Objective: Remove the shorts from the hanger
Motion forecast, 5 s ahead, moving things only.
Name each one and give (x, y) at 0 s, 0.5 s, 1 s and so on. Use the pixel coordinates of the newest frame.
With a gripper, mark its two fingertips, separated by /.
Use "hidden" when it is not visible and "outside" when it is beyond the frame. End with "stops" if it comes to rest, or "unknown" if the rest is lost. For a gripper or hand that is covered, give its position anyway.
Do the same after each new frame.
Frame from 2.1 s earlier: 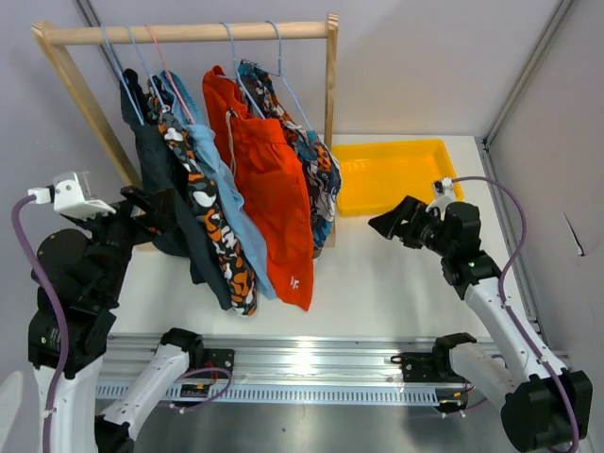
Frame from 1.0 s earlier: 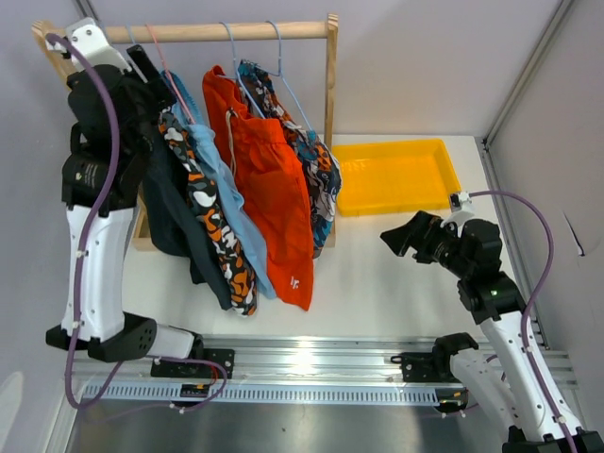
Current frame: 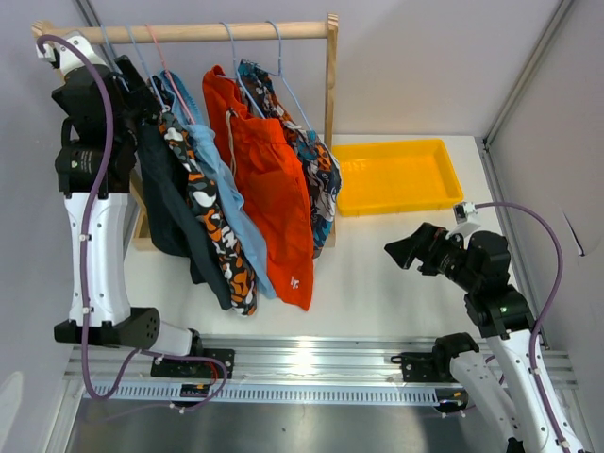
dark navy shorts: (173, 203) (173, 203) (169, 202) (159, 187) (159, 188) (158, 194) (155, 198) (156, 211) (167, 234) (195, 250) (235, 260)
orange camouflage shorts: (206, 206) (206, 206) (206, 206) (201, 208) (201, 208) (200, 208) (200, 208) (200, 208) (200, 207) (200, 189) (199, 166)
light blue shorts: (219, 187) (219, 187) (219, 187) (217, 189) (217, 189) (217, 189) (217, 189) (217, 189) (217, 189) (216, 177) (212, 152)
blue wire hanger: (126, 83) (126, 83) (122, 83) (93, 74) (98, 94) (98, 106) (97, 114) (99, 133) (106, 172) (129, 216) (161, 248)
robot's left gripper: (103, 111)/(140, 91) (123, 106)/(142, 96) (134, 102)/(134, 102) (108, 87)/(108, 87) (113, 102)/(113, 102) (111, 114)/(111, 114) (116, 118)/(116, 118) (102, 128)/(102, 128) (109, 153)/(109, 153) (135, 206)/(135, 206) (178, 243)/(178, 243)
robot's right gripper: (387, 246)/(411, 250) (387, 247)/(412, 251) (387, 248)/(412, 251) (388, 206)/(414, 204) (248, 236)/(276, 205) (144, 267)/(181, 229) (145, 258)/(157, 248) (167, 308)/(167, 308) (187, 322)/(187, 322) (213, 262)/(213, 262) (271, 275)/(271, 275)

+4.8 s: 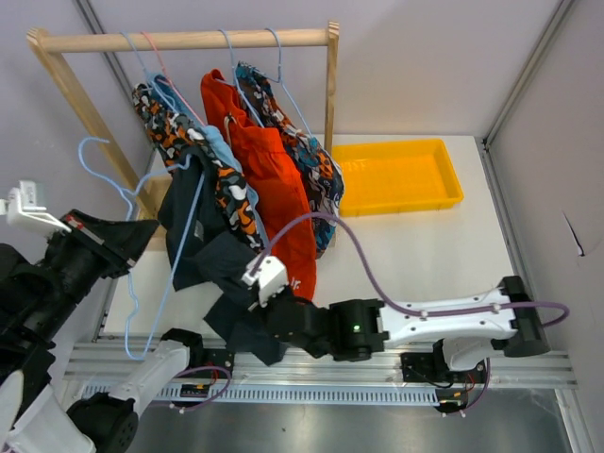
dark navy shorts: (217, 260) (265, 262) (297, 277) (481, 219) (394, 145) (390, 155) (392, 179) stops
orange camouflage shorts: (200, 165) (197, 167) (202, 179) (209, 196) stops
light blue shorts: (215, 159) (206, 142) (209, 152) (221, 180) stops
blue wire hanger: (147, 236) (183, 267) (174, 265) (138, 246) (148, 228) (148, 221) (132, 195) (121, 145) (122, 113) (117, 110) (104, 109)
robot's left gripper: (157, 218)/(157, 218) (197, 272)/(197, 272) (179, 259)/(179, 259) (139, 233)/(139, 233) (152, 217)/(152, 217) (155, 213)/(155, 213) (129, 188)/(129, 188) (128, 133)/(128, 133) (119, 97)/(119, 97) (115, 102)/(115, 102) (95, 120)/(114, 108)
robot's right gripper: (254, 296)/(254, 296) (291, 225)/(291, 225) (359, 245)/(359, 245) (449, 132)/(449, 132) (449, 42)/(449, 42) (405, 99)/(405, 99) (385, 153)/(414, 163) (378, 185)/(408, 191) (368, 205)/(399, 207) (354, 221)/(387, 220) (359, 221)/(393, 220)

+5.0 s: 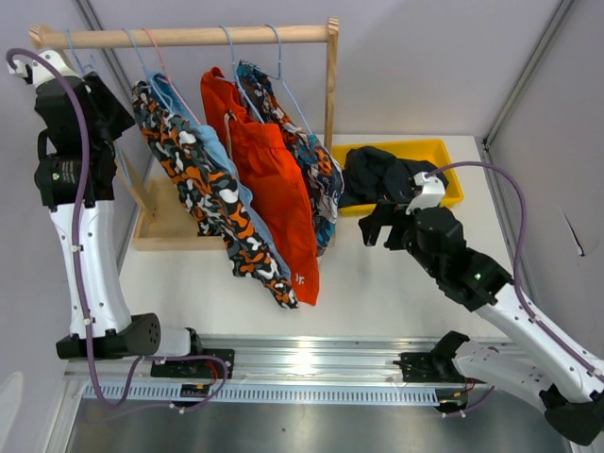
orange camouflage shorts: (210, 196) (210, 196) (210, 196) (210, 196) (210, 197) (209, 204) (203, 209) (187, 203) (178, 205) (176, 214) (189, 238)
blue wire hanger: (154, 83) (154, 83) (154, 83) (154, 83) (154, 83) (152, 83) (148, 82) (126, 79) (122, 86) (121, 99) (123, 127)
robot's left gripper: (90, 124)/(117, 108) (121, 118)/(157, 99) (158, 107)/(184, 93) (155, 109)/(173, 98) (161, 105)/(177, 96) (164, 98)/(165, 97) (162, 96)/(162, 96) (131, 85)/(131, 85) (133, 94)/(133, 94) (132, 102)/(132, 102) (130, 111)/(130, 111)
robot's right gripper: (362, 220)/(396, 220) (377, 226)/(410, 225) (383, 232)/(417, 230) (383, 233)/(418, 231) (383, 233)/(418, 231) (381, 234)/(416, 232) (377, 235)/(411, 232) (270, 214)/(306, 193) (149, 271)/(189, 236) (159, 249)/(194, 224) (193, 313)/(193, 313)

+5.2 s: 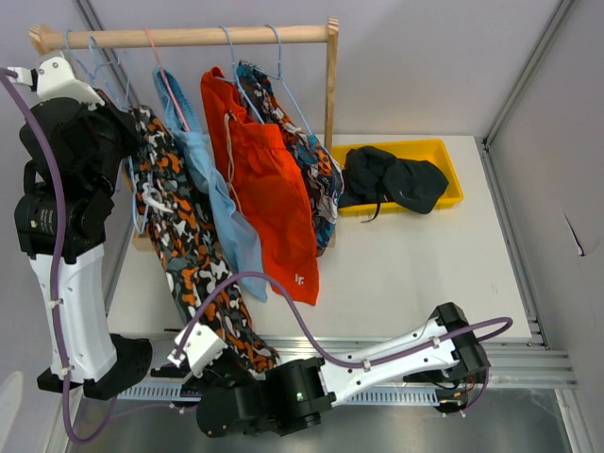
orange camouflage shorts: (193, 247) (200, 253) (215, 251) (320, 264) (417, 192) (395, 149) (393, 172) (392, 192) stops
light blue shorts: (215, 191) (213, 187) (212, 172) (211, 172) (215, 185) stops
blue wire hanger: (124, 137) (140, 185) (144, 213) (147, 231) (151, 240) (153, 240) (150, 234) (144, 207) (139, 145) (138, 100) (136, 97)
robot's left gripper: (129, 115)/(129, 115) (152, 160)/(152, 160) (145, 183)/(145, 183) (152, 211)/(152, 211) (154, 223)/(154, 223) (159, 225)/(159, 225) (155, 221)/(155, 221) (144, 189)/(144, 189) (147, 121)/(147, 121) (135, 78)/(135, 78) (141, 87)/(141, 87)
robot's right gripper: (198, 343)/(198, 343) (189, 231)/(189, 231) (253, 273)/(253, 273) (370, 194)/(370, 194) (417, 62)/(417, 62) (449, 22)/(449, 22) (405, 123)/(405, 123) (378, 150)/(403, 158) (355, 201)/(382, 203) (331, 259)/(358, 252) (339, 271)/(366, 265)

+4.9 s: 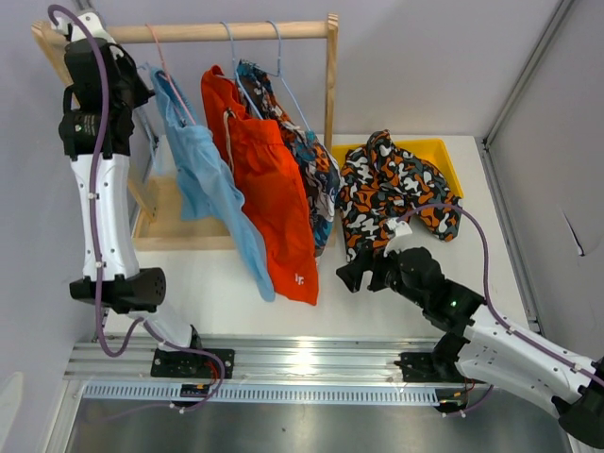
light blue shorts: (215, 186) (211, 187) (211, 187) (211, 187) (211, 187) (212, 184) (202, 187) (201, 187) (201, 206) (216, 221) (281, 228)
blue wire hanger: (137, 94) (135, 106) stops
pink wire hanger: (171, 82) (171, 84) (171, 84) (171, 84) (171, 84) (175, 74) (162, 83) (164, 95) (162, 131) (166, 158) (169, 187)
robot's left gripper: (138, 82)/(138, 82) (133, 102)/(140, 99) (121, 112)/(153, 96) (149, 108)/(174, 99) (182, 109)/(192, 104) (190, 88)/(190, 88) (179, 96)/(179, 96) (183, 104)/(183, 104) (176, 120)/(176, 120) (179, 144)/(179, 144) (174, 206)/(174, 206)
robot's right gripper: (338, 270)/(365, 263) (345, 274)/(373, 267) (361, 272)/(389, 266) (366, 274)/(395, 269) (370, 273)/(398, 269) (358, 257)/(389, 250) (225, 214)/(263, 188) (178, 238)/(213, 214) (209, 298)/(209, 298) (210, 251)/(210, 251) (236, 210)/(237, 209)

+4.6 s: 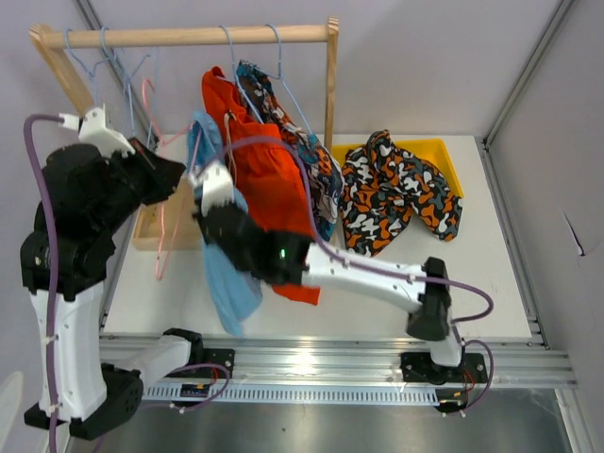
light blue shorts: (222, 231) (297, 227) (373, 223) (441, 209) (418, 204) (402, 201) (404, 193) stops
pink wire hanger: (169, 176) (169, 191) (170, 205) (171, 217) (173, 221) (172, 213) (164, 173) (178, 114) (182, 102) stops
robot's left gripper: (182, 165)/(182, 165) (164, 201)/(164, 201) (174, 211)/(174, 211) (180, 208)/(180, 208) (185, 213)/(185, 213) (183, 214)/(183, 214) (176, 161)/(176, 161) (190, 83)/(190, 83) (191, 101)/(191, 101) (166, 108)/(195, 95) (196, 96)/(228, 88)
robot's right gripper: (204, 208)/(204, 208) (253, 249)/(253, 249) (409, 206)/(410, 206) (440, 81)/(440, 81) (408, 97)/(408, 97) (362, 166)/(388, 174) (399, 137)/(431, 148) (383, 239)/(410, 236) (388, 249)/(416, 246) (390, 251)/(417, 249) (399, 252)/(428, 250)

